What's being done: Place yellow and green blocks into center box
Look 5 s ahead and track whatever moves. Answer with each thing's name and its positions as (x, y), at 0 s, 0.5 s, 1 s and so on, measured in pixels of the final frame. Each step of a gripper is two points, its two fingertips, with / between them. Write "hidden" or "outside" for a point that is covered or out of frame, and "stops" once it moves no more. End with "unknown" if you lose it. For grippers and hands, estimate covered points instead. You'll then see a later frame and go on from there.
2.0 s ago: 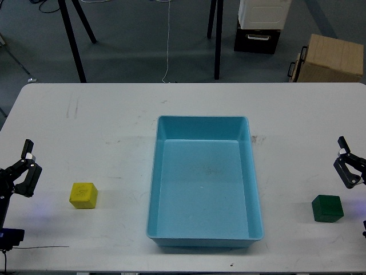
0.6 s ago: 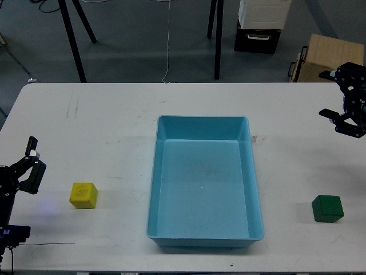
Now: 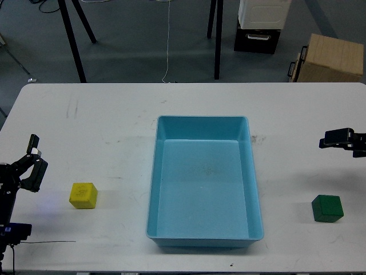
green block: (328, 209) (328, 209) (328, 209) (320, 199) (268, 156) (219, 174) (198, 191) stops
robot's left gripper: outside/(37, 138) outside/(39, 138) outside/(39, 138) (0, 134)/(45, 139) (2, 134)/(47, 140) (2, 134)/(47, 140) (3, 133)/(47, 138) (3, 133)/(48, 138) (6, 131)/(50, 137) stops
robot's right gripper: (322, 149)/(352, 158) (319, 196)/(352, 200) (305, 206)/(332, 209) (319, 206)/(319, 206) (248, 153)/(248, 153) (205, 176)/(215, 176) (193, 174)/(223, 173) (197, 92)/(223, 109) outside/(274, 43) outside/(361, 68) (361, 119)/(324, 132)

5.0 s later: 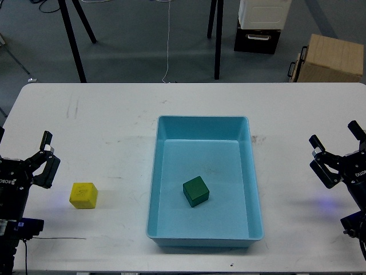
robot's left gripper: (6, 129)/(51, 135) (4, 119)/(50, 126) (6, 99)/(52, 114) (44, 98)/(70, 136) (66, 126)/(56, 158) (62, 125)/(37, 144) (76, 119)/(46, 131) (82, 164)/(49, 164) (89, 179)/(57, 178) (90, 190)/(59, 190) (86, 194)/(76, 193)
robot's right gripper: (360, 120)/(323, 132) (363, 134)/(326, 144) outside/(337, 144) outside/(337, 144) outside/(338, 144) outside/(338, 145) outside/(339, 145) outside/(337, 148) stops

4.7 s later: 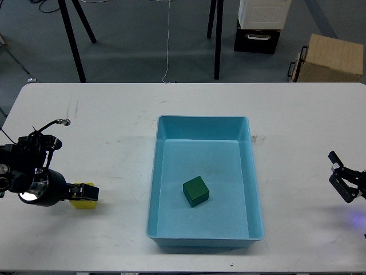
yellow block: (83, 195) (82, 194) (81, 193) (136, 151) (198, 129) (212, 158) (225, 187) (235, 209) stops
robot's left gripper: (90, 195)/(66, 195) (86, 196)/(75, 195) (78, 193)/(78, 193) (100, 112)/(99, 112) (188, 124)/(187, 123) (228, 176)/(213, 166) (230, 187)/(207, 171) (239, 142)/(210, 132) outside/(195, 7) outside outside/(33, 66)
robot's right gripper: outside/(338, 150) outside/(339, 150) outside/(338, 150) outside/(340, 149) outside/(343, 149) outside/(343, 149) outside/(343, 151) outside/(344, 148) outside/(341, 133) outside/(348, 124) outside/(352, 128)

